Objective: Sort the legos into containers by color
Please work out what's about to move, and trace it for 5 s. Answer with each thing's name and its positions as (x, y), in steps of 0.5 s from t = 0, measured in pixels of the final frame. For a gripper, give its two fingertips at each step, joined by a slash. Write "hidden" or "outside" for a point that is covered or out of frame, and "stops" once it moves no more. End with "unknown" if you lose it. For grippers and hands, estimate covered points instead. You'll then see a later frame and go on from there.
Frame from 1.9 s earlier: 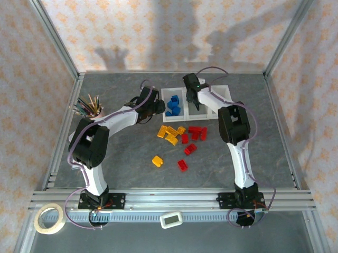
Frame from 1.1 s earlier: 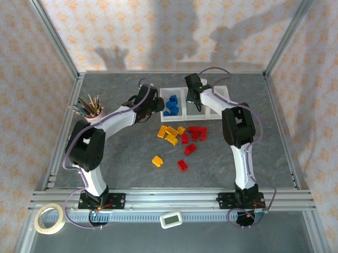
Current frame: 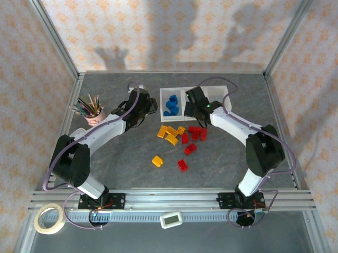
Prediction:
red lego brick: (203, 133) (203, 133) (203, 133) (203, 133) (202, 131) (197, 121) (193, 111) (190, 105) stops
robot's left gripper: (147, 104)/(153, 103) (137, 104)/(144, 101) (137, 106)/(145, 103) (153, 119)/(162, 118) (154, 120)/(162, 118) (154, 118)/(163, 116) (154, 110)/(164, 108) (152, 117)/(163, 115) (152, 121)/(162, 118) (152, 120)/(163, 118) (155, 115)/(166, 112)
robot's right gripper: (192, 109)/(192, 109) (169, 100)/(172, 100) (175, 103)/(184, 103) (200, 134)/(211, 136) (203, 132)/(208, 134) (203, 124)/(206, 125) (192, 102)/(200, 103) (191, 128)/(202, 130) (192, 134)/(199, 136) (194, 124)/(198, 125) (191, 101)/(199, 103)

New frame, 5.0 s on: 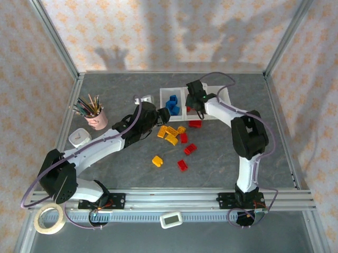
red lego brick: (195, 124) (195, 124) hidden hidden hidden hidden hidden (197, 109) hidden hidden (196, 109)
robot's left gripper: (155, 115)/(166, 112) (153, 116)/(164, 113) (149, 122)/(160, 118) (148, 121)/(160, 118) (150, 118)/(162, 114) (154, 113)/(166, 109) (151, 116)/(163, 112) (146, 124)/(158, 120) (147, 124)/(159, 121) (154, 116)/(166, 113) (155, 111)/(167, 108)
robot's right gripper: (191, 101)/(199, 103) (193, 114)/(208, 117) (189, 125)/(206, 127) (190, 124)/(201, 125) (193, 115)/(203, 116) (191, 98)/(204, 100) (184, 122)/(199, 122) (180, 136)/(191, 136) (182, 136)/(188, 136) (193, 103)/(199, 104) (191, 99)/(202, 100)

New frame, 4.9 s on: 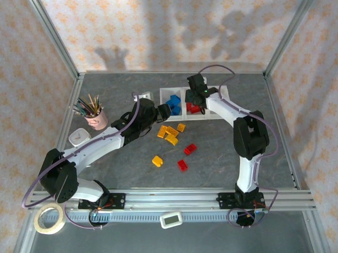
red lego brick: (190, 149) (190, 149) (190, 149) hidden hidden hidden hidden (197, 106) stops
red lego brick: (182, 165) (182, 165) (182, 165) (182, 165) (182, 165) (182, 165) (182, 165) (182, 165) hidden hidden (191, 101)
robot's left gripper: (155, 111)/(167, 108) (151, 120)/(163, 117) (148, 125)/(159, 122) (148, 125)/(160, 122) (149, 123)/(161, 120) (154, 116)/(166, 112) (149, 119)/(161, 116) (139, 133)/(151, 129) (137, 133)/(150, 129) (144, 127)/(157, 122) (148, 118)/(161, 114)
robot's right gripper: (190, 97)/(201, 98) (186, 131)/(200, 131) (182, 146)/(197, 148) (188, 148)/(197, 150) (190, 126)/(195, 127) (193, 96)/(203, 98) (183, 120)/(196, 121) (174, 159)/(188, 156) (179, 163)/(185, 162) (188, 121)/(194, 121) (193, 91)/(203, 93)

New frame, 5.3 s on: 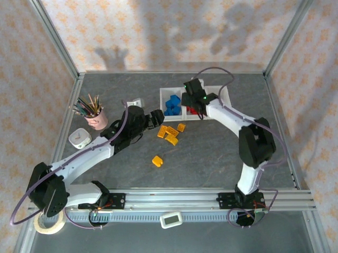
small yellow lego brick: (181, 128) hidden hidden hidden hidden hidden (213, 98) stops
curved yellow lego brick: (171, 140) (171, 140) (171, 140) (171, 140) (171, 140) (171, 140) (171, 140) (171, 140) (173, 132) (174, 125) (188, 118)
robot's left gripper: (146, 118)/(160, 113) (137, 128)/(152, 123) (136, 127)/(152, 122) (137, 128)/(152, 123) (146, 123)/(161, 118) (149, 117)/(164, 113) (135, 126)/(151, 121) (132, 130)/(147, 124) (131, 130)/(147, 124) (134, 127)/(151, 122) (149, 117)/(165, 113)
robot's right gripper: (186, 99)/(198, 100) (177, 125)/(190, 126) (178, 123)/(187, 125) (185, 126)/(190, 128) (216, 99)/(221, 102) (209, 96)/(221, 100) (174, 135)/(187, 133) (168, 145)/(179, 140) (172, 143)/(177, 140) (172, 136)/(177, 134) (212, 99)/(217, 100)

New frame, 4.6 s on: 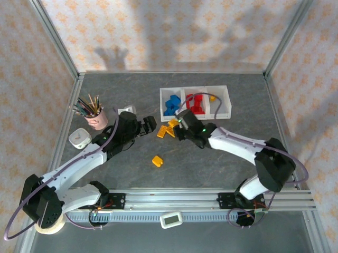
curved yellow lego brick: (174, 123) (191, 116) (209, 109) (215, 106) (215, 106) hidden (219, 108) stops
long yellow lego brick: (172, 131) (172, 131) (172, 131) hidden hidden hidden hidden (220, 100) (220, 100) hidden hidden
robot's left gripper: (136, 126)/(152, 120) (151, 116)/(167, 111) (149, 115)/(165, 110) (134, 124)/(150, 119) (132, 126)/(149, 120) (137, 125)/(154, 119) (153, 115)/(170, 112) (148, 115)/(165, 111) (133, 127)/(149, 122) (128, 129)/(144, 123) (128, 129)/(144, 123)
robot's right gripper: (177, 130)/(181, 128) (214, 97)/(219, 98) (199, 98)/(211, 101) (170, 133)/(183, 129) (170, 132)/(176, 130) (182, 120)/(187, 119) (217, 92)/(224, 94) (194, 100)/(208, 102) (159, 127)/(176, 127) (158, 130)/(169, 130) (166, 131)/(171, 131)

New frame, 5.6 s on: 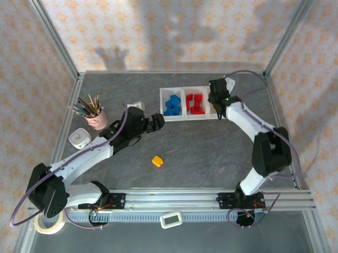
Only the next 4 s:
yellow lego brick: (157, 161) (157, 161) (157, 161) hidden hidden hidden (221, 101) stops
robot's left gripper: (144, 123)/(161, 118) (147, 117)/(164, 113) (127, 129)/(144, 123) (114, 141)/(131, 133) (121, 139)/(137, 131) (139, 122)/(156, 116) (107, 112)/(125, 104) (92, 128)/(110, 121) (92, 121)/(111, 116)
robot's right gripper: (217, 95)/(221, 97) (210, 92)/(221, 95) (167, 135)/(180, 132) (153, 164)/(164, 157) (164, 138)/(168, 136) (216, 93)/(221, 95) (227, 97)/(244, 105) (231, 115)/(249, 121) (230, 116)/(247, 120)

